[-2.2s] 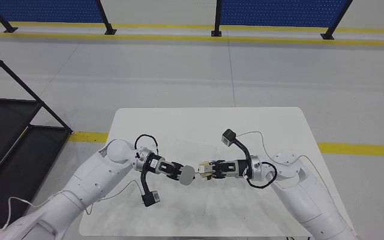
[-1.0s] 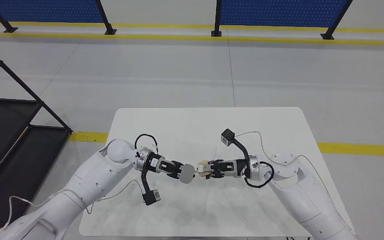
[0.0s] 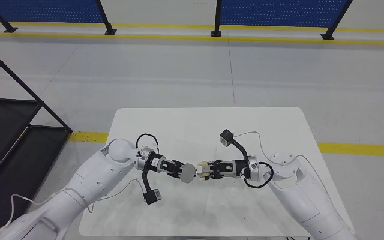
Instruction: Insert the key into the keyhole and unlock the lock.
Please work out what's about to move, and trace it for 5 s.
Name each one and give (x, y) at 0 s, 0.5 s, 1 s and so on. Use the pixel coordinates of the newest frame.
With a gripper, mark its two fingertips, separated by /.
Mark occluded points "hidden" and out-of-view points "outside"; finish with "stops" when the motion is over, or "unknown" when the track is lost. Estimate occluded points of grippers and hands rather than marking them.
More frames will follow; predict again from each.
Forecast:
small silver key: (195, 172) (195, 171) (196, 171) (197, 164) (205, 152) stops
small padlock: (203, 171) (202, 171) (203, 171) (206, 164) (212, 154) stops
robot's left gripper: (195, 177)/(195, 177) (196, 177)/(196, 177) (196, 176)/(196, 177) (190, 171)/(193, 174) (173, 139)/(186, 163) (174, 128)/(183, 164) (184, 123)/(186, 162) (185, 128)/(186, 164) (191, 136)/(191, 154) (190, 140)/(183, 138) (195, 151)/(189, 147)
robot's right gripper: (196, 171)/(196, 171) (196, 171)/(196, 172) (196, 170)/(196, 171) (199, 164)/(199, 164) (205, 151)/(205, 152) stops

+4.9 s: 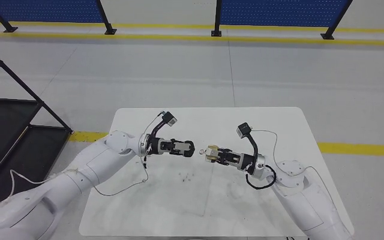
robot's left gripper: (194, 149)/(188, 146) (198, 153)/(194, 149) (202, 153)/(201, 151) stops

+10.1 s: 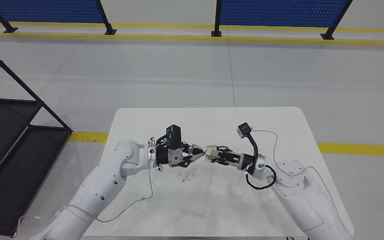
small silver key: (205, 153) (205, 153) (205, 153) (205, 153) (205, 153) (205, 153) (209, 153) (225, 159) (230, 168) (230, 168) (226, 166)
small padlock: (214, 154) (214, 153) (214, 153) (214, 153) (214, 153) (214, 153) (217, 153) (231, 159) (234, 167) (235, 166) (233, 164)
robot's left gripper: (205, 152)/(205, 153) (206, 153)/(206, 153) (206, 153)/(206, 153) (205, 153)/(205, 153) (202, 145)/(205, 157) (161, 122)/(174, 153) (157, 122)/(170, 152) stops
robot's right gripper: (205, 151)/(205, 152) (205, 151)/(205, 152) (205, 151)/(205, 152) (205, 151)/(205, 152) (205, 151)/(205, 152) (205, 151)/(205, 152) (207, 151)/(207, 151) (225, 159)/(226, 160) (229, 167)/(231, 167) (231, 166)/(233, 166) (223, 159)/(250, 165)

